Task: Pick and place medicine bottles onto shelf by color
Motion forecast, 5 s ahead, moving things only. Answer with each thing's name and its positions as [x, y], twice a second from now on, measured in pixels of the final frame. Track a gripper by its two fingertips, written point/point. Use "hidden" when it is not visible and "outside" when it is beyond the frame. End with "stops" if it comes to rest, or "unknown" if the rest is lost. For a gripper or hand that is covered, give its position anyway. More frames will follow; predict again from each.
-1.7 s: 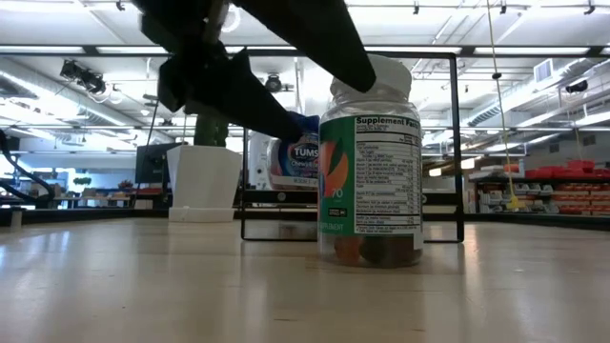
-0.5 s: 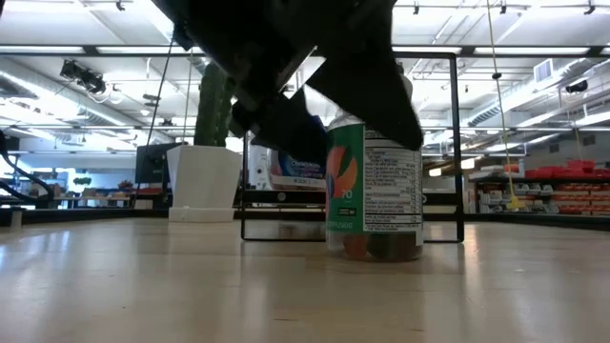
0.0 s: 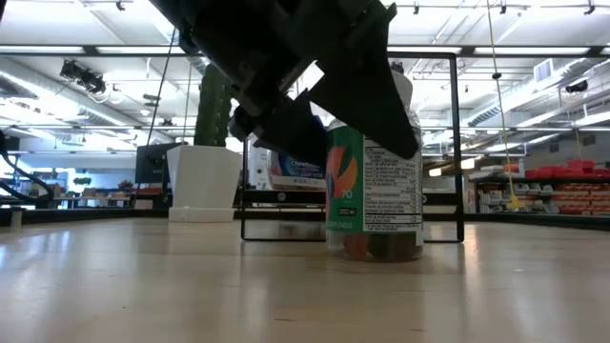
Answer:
green-labeled gummy vitamin bottle: [375, 166] [394, 140] [414, 115] [419, 86] [415, 54] [410, 22] [372, 8] [335, 23] [322, 58] [317, 95] [315, 116]
robot's left gripper: [351, 172]/[415, 154] [354, 171]/[409, 155] [382, 144]/[444, 113] [429, 38]/outside outside [396, 15]/outside outside [328, 21]/[350, 1] [314, 61]/[330, 50] [315, 95]/[329, 87] [306, 129]/[320, 124]

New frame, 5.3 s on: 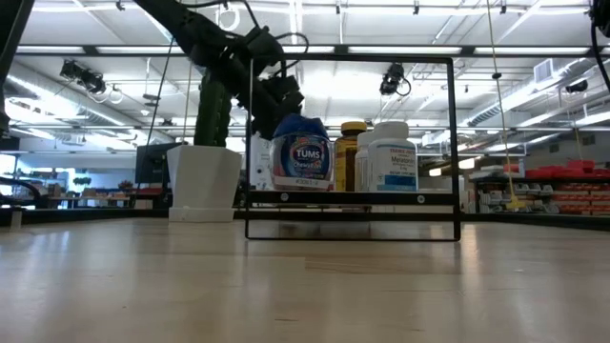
robot's left gripper: [299, 145]/[313, 141] [295, 155]/[309, 152] [299, 165]/[313, 162] [300, 171]/[315, 168] [298, 173]/[316, 170] [296, 163]/[315, 159] [286, 151]/[305, 144] [283, 112]/[302, 97] [263, 37]/[272, 15] [205, 9]/[205, 8] [201, 56]/[201, 56]
robot's right gripper: outside outside outside outside outside outside outside outside outside/[524, 22] [496, 33]/[496, 33] [497, 38]/[497, 38]

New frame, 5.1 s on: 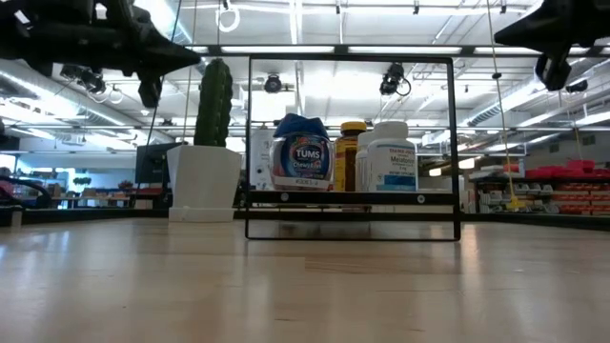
robot's left gripper: [201, 60]/[201, 60] [202, 63]/[202, 63] [194, 78]/[194, 78] [187, 110]/[187, 110] [185, 119]/[185, 118] stops
robot's right gripper: [494, 40]/[494, 40] [465, 77]/[465, 77] [465, 102]/[465, 102] [461, 132]/[461, 132] [464, 135]/[464, 135] stops

